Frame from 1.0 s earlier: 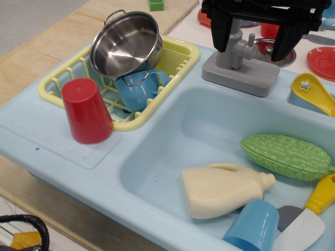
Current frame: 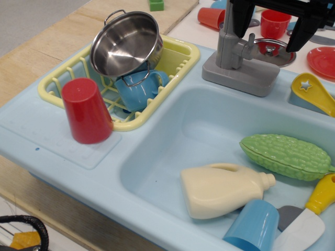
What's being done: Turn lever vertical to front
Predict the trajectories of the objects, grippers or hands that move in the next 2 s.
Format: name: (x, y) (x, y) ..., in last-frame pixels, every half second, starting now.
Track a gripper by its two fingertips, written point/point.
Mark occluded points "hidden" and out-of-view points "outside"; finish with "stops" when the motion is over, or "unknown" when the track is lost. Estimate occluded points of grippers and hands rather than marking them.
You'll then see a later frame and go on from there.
gray faucet lever: (250, 47) (249, 50) (248, 53) hidden hidden
black robot gripper: (240, 37)/(290, 51) (242, 43)/(272, 51) (245, 48)/(255, 50) (227, 80)/(237, 82) (210, 112)/(219, 113)

